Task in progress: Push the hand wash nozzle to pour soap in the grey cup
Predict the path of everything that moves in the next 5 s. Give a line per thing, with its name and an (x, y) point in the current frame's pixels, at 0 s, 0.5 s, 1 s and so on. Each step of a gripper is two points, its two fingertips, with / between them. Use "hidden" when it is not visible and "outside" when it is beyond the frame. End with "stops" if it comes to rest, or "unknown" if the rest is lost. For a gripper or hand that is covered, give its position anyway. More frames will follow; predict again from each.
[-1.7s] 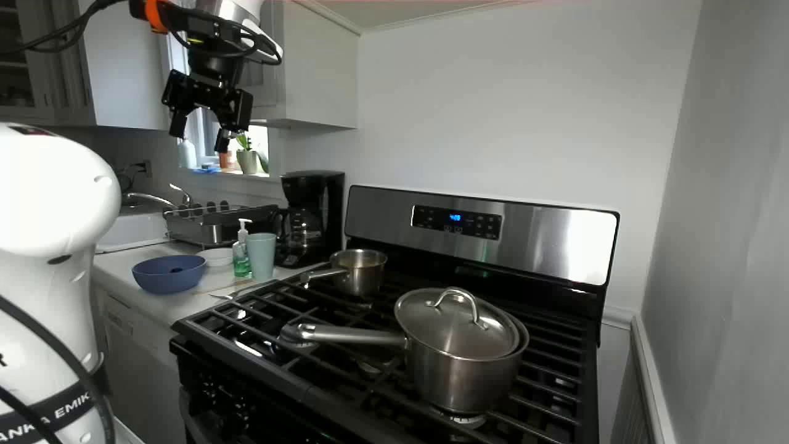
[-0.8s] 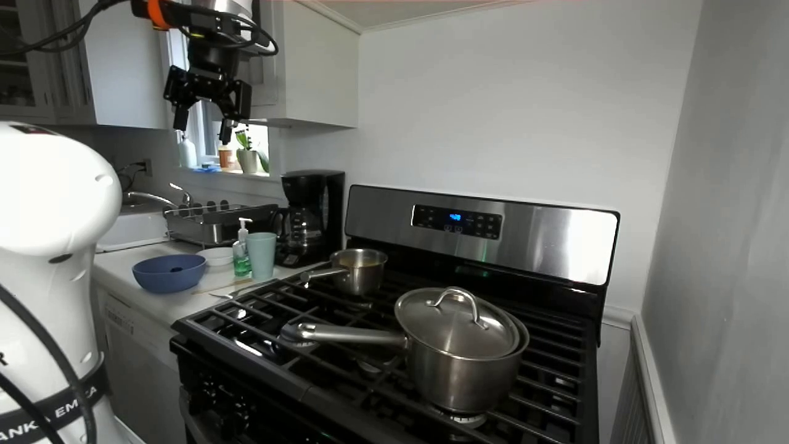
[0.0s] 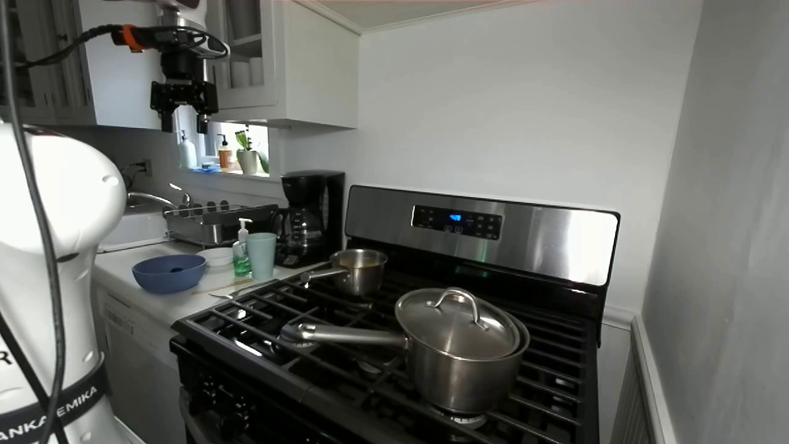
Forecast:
gripper: (203, 133)/(171, 132) (207, 134)/(176, 133) (208, 162)/(186, 157) (217, 186)/(210, 186) (228, 197)/(228, 197) (228, 196)/(228, 196) (238, 205)/(237, 205) (240, 210)/(240, 210) (243, 214)/(243, 214) stops

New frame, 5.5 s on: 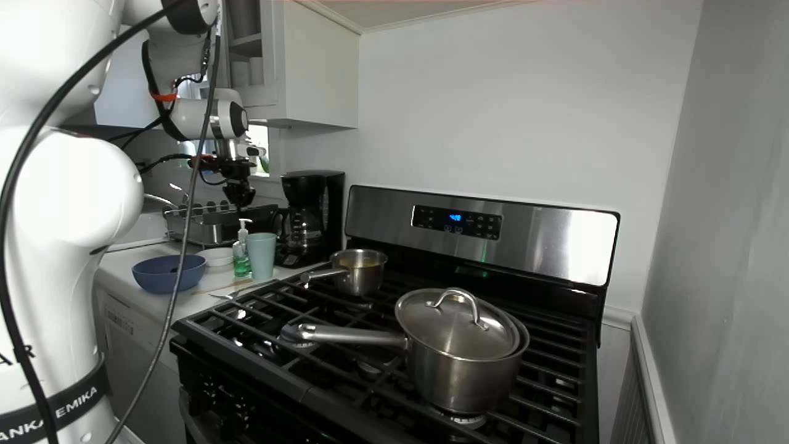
gripper: (243, 218)/(243, 218) (244, 219)/(244, 219) (244, 219)/(244, 219) (240, 220)/(240, 220) (241, 222)/(241, 222) (241, 224)/(241, 224) (243, 225)/(243, 225) (243, 225)/(243, 225) (242, 222)/(242, 222) (243, 217)/(242, 217) (242, 202)/(242, 201)

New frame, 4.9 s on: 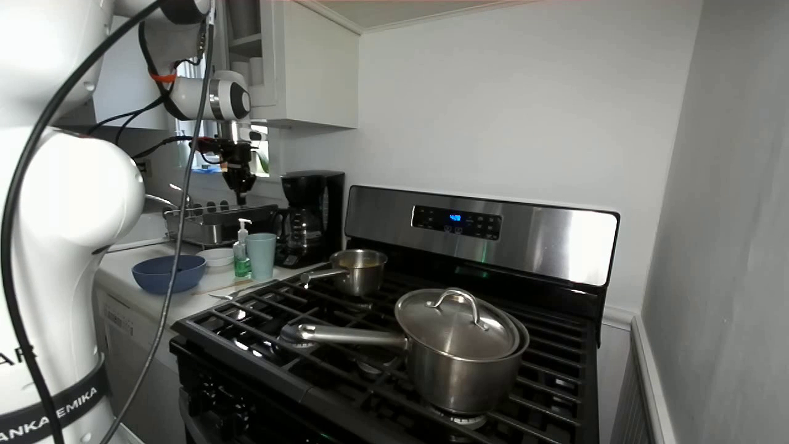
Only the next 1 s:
gripper: (243, 205)/(242, 205) (235, 199)/(235, 199) (234, 188)/(228, 188)

